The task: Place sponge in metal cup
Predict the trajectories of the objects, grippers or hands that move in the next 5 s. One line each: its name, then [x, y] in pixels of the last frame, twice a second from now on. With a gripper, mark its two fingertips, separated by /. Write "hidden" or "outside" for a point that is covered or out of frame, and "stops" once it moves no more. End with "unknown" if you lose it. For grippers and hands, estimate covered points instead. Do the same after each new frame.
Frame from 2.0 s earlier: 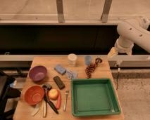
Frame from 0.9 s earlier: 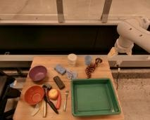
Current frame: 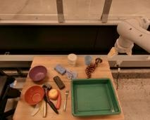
robot's right gripper: [111, 58]/[130, 55] [111, 58]/[130, 55] [107, 59]/[125, 55] [89, 62]/[104, 54] [77, 65]/[90, 56] [76, 65]/[90, 55] [68, 64]/[81, 54] [54, 68]/[63, 56] [52, 73]/[60, 61] [53, 73]/[60, 61] [53, 72]/[61, 61]

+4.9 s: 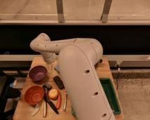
blue sponge: [60, 70] [60, 70] [60, 70] [60, 70] [60, 70] [60, 70] [60, 70] [61, 70] [61, 70] [61, 71] [63, 70]
robot's right gripper: [53, 73]/[61, 61] [54, 72]/[62, 61] [54, 71]/[63, 61] [52, 69]/[61, 59] [53, 71]/[62, 61] [53, 72]/[62, 63] [54, 72]/[63, 63] [56, 72]/[65, 63] [57, 70]/[62, 64] [59, 69]/[60, 67] [60, 67]/[62, 65]

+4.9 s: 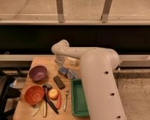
blue sponge: [63, 71] [66, 68] [74, 62] [83, 60] [89, 59] [89, 59] [92, 57] [98, 54] [102, 54] [103, 55] [102, 55]
robot's right gripper: [60, 68]/[62, 66] [63, 65]/[65, 63] [69, 59]/[72, 57] [82, 54]/[84, 53] [88, 54]/[91, 54] [88, 54]/[91, 54] [90, 52]/[93, 51] [96, 49]/[99, 49] [103, 49]/[106, 49] [103, 51]/[106, 51] [102, 51]/[105, 51]

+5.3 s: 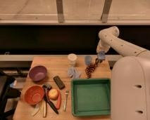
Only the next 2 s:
blue sponge: [101, 56] [100, 58] [99, 59] [98, 59] [98, 58]
robot's right gripper: [102, 52]/[105, 51] [101, 54]/[104, 54] [99, 57]/[102, 57] [95, 55]/[104, 55] [95, 54]/[107, 54]

